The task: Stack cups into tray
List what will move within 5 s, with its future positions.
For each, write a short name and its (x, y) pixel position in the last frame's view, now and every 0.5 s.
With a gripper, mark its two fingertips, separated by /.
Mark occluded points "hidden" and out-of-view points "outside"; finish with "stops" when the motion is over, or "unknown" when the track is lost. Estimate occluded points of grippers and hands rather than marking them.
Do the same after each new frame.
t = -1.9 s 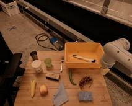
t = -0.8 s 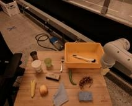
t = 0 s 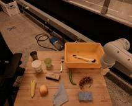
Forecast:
robot's right gripper: (102, 76)/(99, 63) (101, 74)/(98, 61) (89, 68)/(83, 56) (87, 68)/(82, 56) (82, 68)/(77, 57) (72, 67)/(67, 57) (61, 64)/(55, 55) (59, 64)/(53, 55) (62, 64)/(56, 55) (56, 63)/(50, 55) (53, 63)/(47, 56)

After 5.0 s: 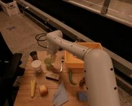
small green cup: (48, 63) (48, 63) (48, 63) (48, 63) (48, 60) (47, 57) (44, 52) (38, 50) (34, 54) (33, 58) (35, 60)
robot's right gripper: (53, 63)/(47, 56) (53, 65)/(47, 58) (52, 67)/(47, 60) (52, 68)/(48, 63) (50, 65)/(50, 65) (50, 62)/(49, 61) (47, 56)/(46, 55) (41, 55)/(41, 54) (37, 57)/(36, 56) (37, 62)/(36, 62) (39, 65)/(37, 63)

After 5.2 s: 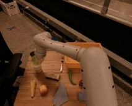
small green cup: (35, 61) (36, 63) (37, 66) (37, 66) (37, 66) (38, 65) (39, 64) (40, 60) (51, 51) (64, 42) (64, 42)
white paper cup: (37, 66) (37, 66) (37, 66) (37, 66) (38, 66) (38, 66) (39, 65) (40, 61) (51, 52) (64, 43) (64, 43)
robot's right gripper: (40, 67)/(36, 62) (42, 68)/(35, 61) (42, 68)/(35, 61) (42, 69)/(35, 62) (43, 71)/(37, 64) (43, 71)/(38, 67) (41, 69)/(40, 69) (43, 64)/(42, 64) (54, 56)/(53, 55) (66, 48)/(65, 47) (65, 48)/(65, 47)

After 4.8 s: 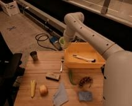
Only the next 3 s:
small green cup: (63, 42) (64, 42) (75, 40) (77, 43) (79, 45) (81, 47) (80, 47)
white paper cup: (64, 43) (65, 42) (76, 41) (77, 43) (79, 45) (81, 47) (80, 48)
robot's right gripper: (65, 48)/(65, 47) (66, 48)/(66, 47) (76, 47)/(76, 46) (81, 48)/(81, 47) (82, 49)/(82, 49) (81, 52)/(81, 51) (80, 52)/(80, 52)

